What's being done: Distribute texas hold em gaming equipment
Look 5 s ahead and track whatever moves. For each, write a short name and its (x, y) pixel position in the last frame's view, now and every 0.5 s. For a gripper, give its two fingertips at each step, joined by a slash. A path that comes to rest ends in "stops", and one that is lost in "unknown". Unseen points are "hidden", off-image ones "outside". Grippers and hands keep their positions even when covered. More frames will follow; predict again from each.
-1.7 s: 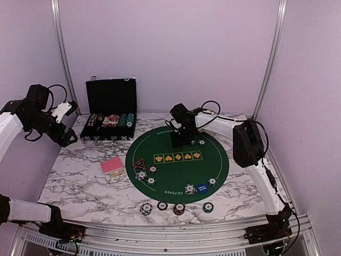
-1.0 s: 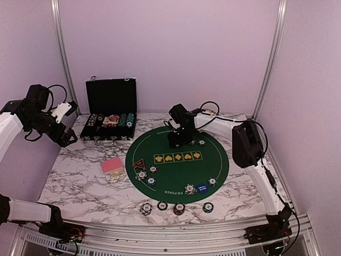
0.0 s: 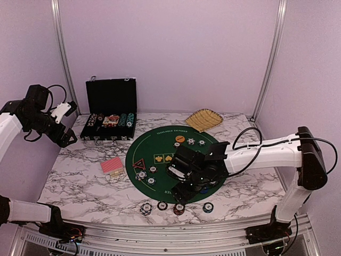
small stack of red-and-black poker chips: (179, 207) hidden hidden hidden hidden hidden hidden hidden (220, 175) stops
robot's left gripper: (62, 128)/(76, 140) (62, 128)/(76, 140) (62, 128)/(76, 140) (62, 128)/(76, 140) (62, 128)/(76, 140) (62, 128)/(76, 140) (62, 128)/(76, 140) (62, 128)/(76, 140) (62, 129)/(76, 142) (73, 140)/(85, 153) (92, 152)/(101, 167)
robot's right gripper: (175, 200)/(189, 188) (172, 211)/(185, 201) (172, 212)/(183, 203) (174, 211)/(181, 205) (173, 208)/(180, 202) (180, 185)/(187, 181) (207, 171)/(214, 168) (218, 174)/(225, 172) (214, 174)/(226, 171) (204, 156)/(223, 152) (182, 151)/(202, 149)

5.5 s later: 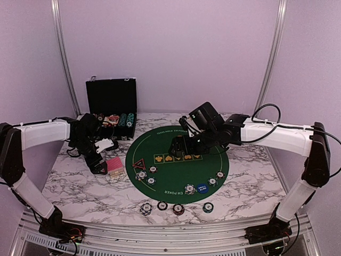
robot's left gripper: (98, 158)/(106, 173) (100, 160)/(107, 175) (101, 163)/(107, 178) (102, 163)/(108, 178) (102, 163)/(108, 178) (101, 164)/(107, 179) stops

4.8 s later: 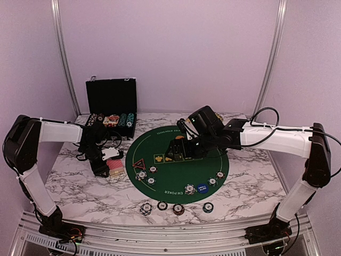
deck of red-backed cards: (113, 165) (111, 165) (113, 164) (115, 164) (118, 163) (122, 163) (125, 163) (125, 163) (126, 163) (127, 165) (127, 166)
red-backed playing card: (113, 164) (111, 164) (113, 163) (115, 163) (118, 162) (122, 162) (125, 162) (125, 162) (126, 162) (127, 164) (127, 164)
robot's left gripper: (103, 166)/(107, 176) (102, 165)/(105, 176) (103, 163)/(107, 174) (104, 162)/(108, 173) (108, 161)/(111, 173) (113, 160)/(116, 173) (115, 160)/(117, 173) (116, 160)/(118, 173) (116, 156)/(119, 176) (123, 156)/(124, 177) (124, 159)/(124, 175)
robot's right gripper: (165, 155)/(185, 154) (162, 156)/(181, 156) (161, 158)/(179, 158) (154, 160)/(172, 162) (139, 161)/(151, 169) (131, 155)/(140, 165) (128, 157)/(135, 166) (125, 161)/(128, 166) (124, 160)/(125, 162) (123, 165)/(124, 167) (123, 165)/(124, 167)

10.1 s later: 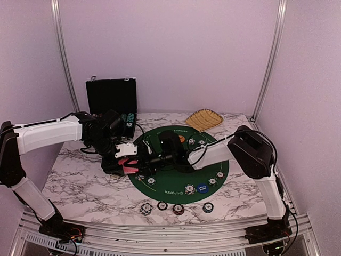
red-backed playing card: (128, 165) (129, 165) (129, 165) (130, 164) (131, 163) (139, 159) (151, 145) (143, 146) (142, 149) stops
robot's right gripper: (125, 165)/(130, 171) (127, 162)/(133, 170) (133, 162)/(137, 167) (135, 165)/(138, 168) (137, 163)/(137, 163) (147, 160)/(147, 160) (155, 144)/(155, 144) (147, 148)/(147, 148) (146, 150)/(146, 150) (145, 149)/(149, 152) (145, 145)/(154, 150)

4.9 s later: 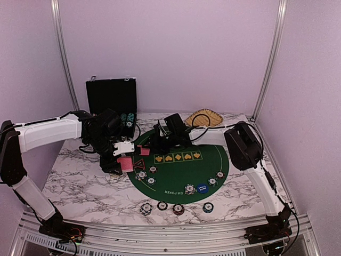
red-backed playing card: (124, 163) (124, 163) (125, 162) (126, 160) (126, 160) (127, 160) (127, 160) (129, 160) (130, 159) (132, 159) (136, 159)
robot's right gripper: (144, 146)/(152, 151) (149, 142)/(163, 148) (145, 151)/(156, 160) (134, 158)/(142, 169) (125, 158)/(133, 170) (119, 156)/(126, 167) (122, 158)/(127, 167) (127, 158)/(131, 165) (131, 158)/(135, 165) (133, 158)/(134, 160) (137, 156)/(137, 156)

